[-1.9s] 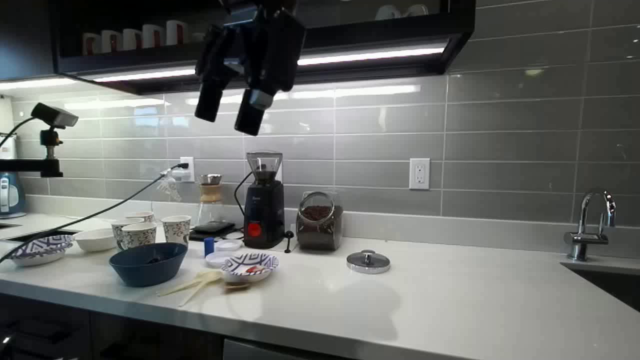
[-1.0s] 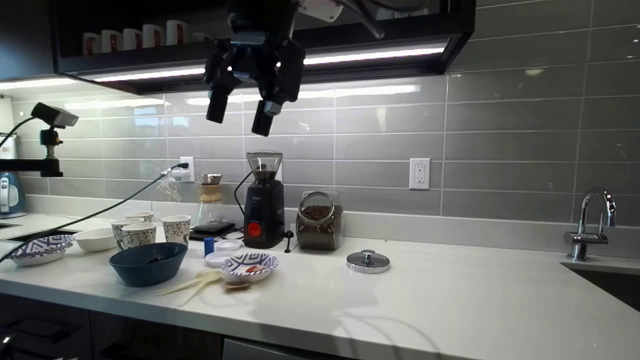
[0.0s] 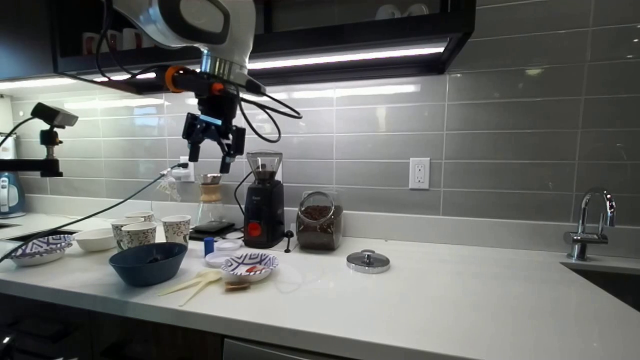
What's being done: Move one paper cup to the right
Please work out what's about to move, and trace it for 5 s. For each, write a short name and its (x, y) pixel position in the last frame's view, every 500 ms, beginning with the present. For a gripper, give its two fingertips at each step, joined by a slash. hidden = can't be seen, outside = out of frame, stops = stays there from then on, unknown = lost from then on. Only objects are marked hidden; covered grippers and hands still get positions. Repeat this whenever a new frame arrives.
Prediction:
gripper: (225, 173)/(196, 163) (208, 176)/(179, 167) (208, 178)/(178, 169) (200, 183)/(172, 175) (190, 198)/(166, 190) (195, 211)/(175, 198) (197, 222)/(179, 208) (199, 227)/(183, 212) (195, 230)/(186, 221) (191, 227)/(190, 226) (192, 221)/(191, 220)

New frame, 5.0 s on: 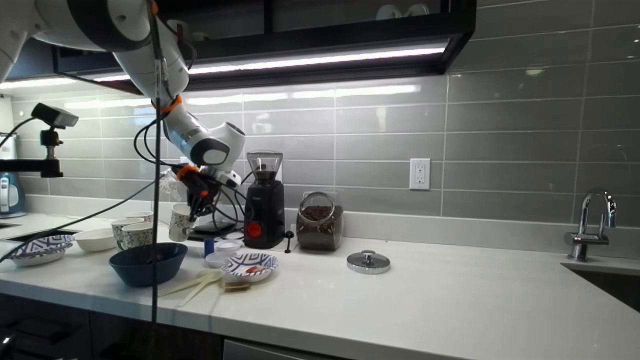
patterned paper cup: (181, 222) (184, 203) (194, 197) (210, 200) (225, 200) (254, 214) (282, 228) (302, 242) (305, 256) (312, 262) (311, 263)
gripper: (192, 221)/(191, 220) (192, 202)/(192, 201) (199, 193)/(199, 193) (215, 185)/(215, 185) (222, 183)/(222, 183) (251, 192)/(251, 191) (287, 218)/(286, 217) (308, 234)/(307, 233) (313, 248)/(312, 248) (319, 229)/(308, 223) (319, 195)/(294, 190)

